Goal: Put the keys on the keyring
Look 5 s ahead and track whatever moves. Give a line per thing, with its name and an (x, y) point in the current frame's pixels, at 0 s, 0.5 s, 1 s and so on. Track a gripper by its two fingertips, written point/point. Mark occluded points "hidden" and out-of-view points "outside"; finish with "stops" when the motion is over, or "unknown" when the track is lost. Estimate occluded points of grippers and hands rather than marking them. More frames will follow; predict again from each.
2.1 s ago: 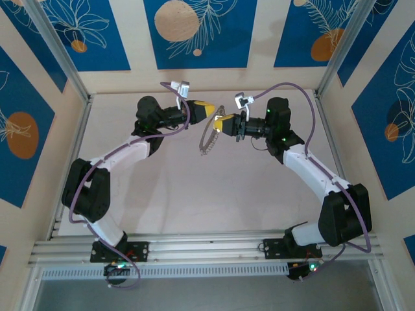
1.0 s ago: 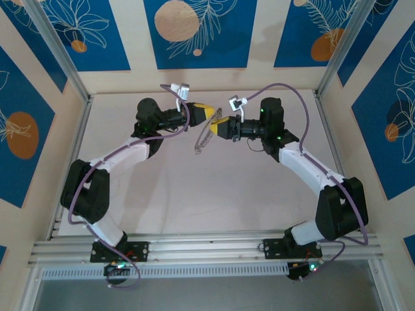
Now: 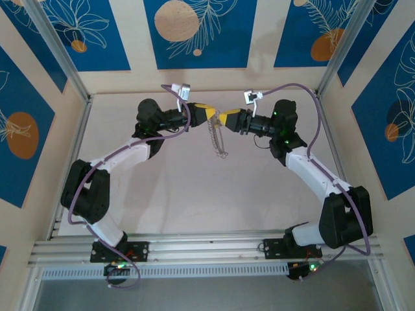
metal keyring plate with small rings: (217, 134) (216, 133) (216, 132) (215, 135) (214, 129) (208, 123) (211, 126) (215, 131) (218, 135) stops
robot's left gripper: (215, 110)/(215, 110) (215, 109)/(215, 110) (215, 109)/(215, 110) (215, 109)/(215, 109) (215, 109)/(215, 109) (215, 109)/(215, 109) (213, 106)/(214, 111) (213, 112)/(214, 115) (212, 118)/(213, 121) (213, 115)/(214, 119) (215, 117)/(217, 120)
robot's right gripper: (220, 116)/(222, 114) (218, 111)/(218, 110) (218, 111)/(218, 111) (222, 109)/(224, 106) (215, 113)/(216, 112) (217, 112)/(218, 112) (221, 114)/(221, 114) (222, 116)/(222, 116) (222, 118)/(222, 118) stops

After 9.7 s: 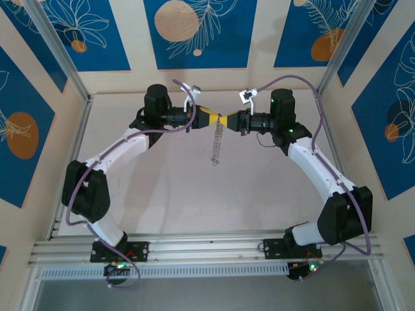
metal keyring plate with small rings: (217, 140) (219, 143) (216, 136) (218, 137) (220, 137) (222, 137) (226, 137) (220, 137) stops
key with yellow tag: (219, 129) (222, 128) (221, 121) (223, 122) (225, 123) (227, 124) (228, 124) (223, 126) (220, 130) stops
robot's right gripper: (220, 119)/(220, 119) (230, 116)/(233, 114) (234, 127)/(238, 125) (226, 127)/(230, 123) (224, 124)/(228, 120) (225, 123)/(226, 122) (225, 124)/(225, 123) (220, 128)/(220, 128) (217, 129)/(218, 129) (212, 132)/(212, 132) (216, 131)/(217, 131)

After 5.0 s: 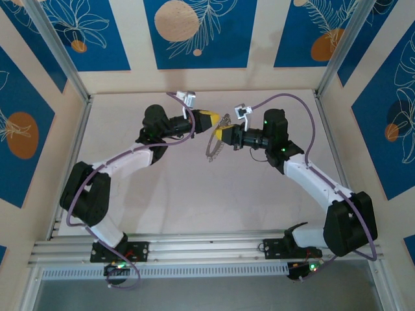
metal keyring plate with small rings: (219, 138) (220, 139) (219, 142) (218, 145) (219, 144) (219, 144) (220, 144) (221, 143) (220, 139) (218, 132) (211, 119)
key with yellow tag: (220, 132) (223, 130) (224, 128) (224, 126) (227, 127) (228, 127) (229, 127) (228, 125) (226, 121) (222, 113) (214, 105)
robot's left gripper: (219, 117)/(219, 117) (219, 119)/(219, 119) (219, 120)/(219, 120) (219, 121)/(219, 121) (220, 122)/(220, 122) (220, 122)/(220, 122) (221, 123)/(221, 123) (221, 121)/(221, 121) (220, 120)/(220, 120) (203, 115)/(206, 119) (193, 113)/(198, 116)
robot's right gripper: (217, 131)/(217, 131) (222, 131)/(223, 130) (224, 127)/(225, 127) (222, 126)/(222, 126) (227, 127)/(227, 126) (224, 128)/(224, 128) (227, 128)/(228, 127) (226, 125)/(227, 125) (224, 122)/(225, 122) (222, 116)/(223, 116) (212, 104)/(212, 104)

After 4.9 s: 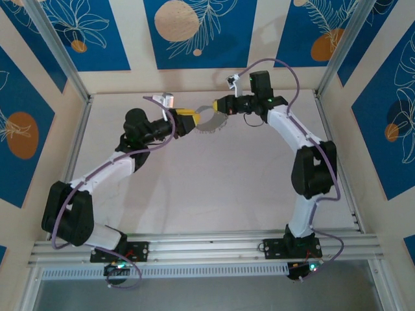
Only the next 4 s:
metal keyring plate with small rings: (211, 119) (209, 120) (207, 127) (207, 140) (207, 151) stops
key with yellow tag: (215, 104) (211, 106) (215, 135) (216, 153) (210, 174) stops
robot's left gripper: (194, 112)/(199, 115) (192, 114)/(197, 117) (192, 116)/(197, 119) (192, 119)/(197, 122) (191, 120)/(197, 123) (184, 121)/(197, 126) (141, 120)/(165, 125) (122, 148)/(145, 150) (123, 149)/(145, 150)
robot's right gripper: (214, 106)/(214, 106) (210, 107)/(210, 107) (214, 134)/(214, 134) (214, 150)/(214, 150) (209, 171)/(216, 171) (226, 151)/(242, 151) (262, 123)/(282, 130) (268, 135)/(289, 139) (267, 146)/(288, 148)

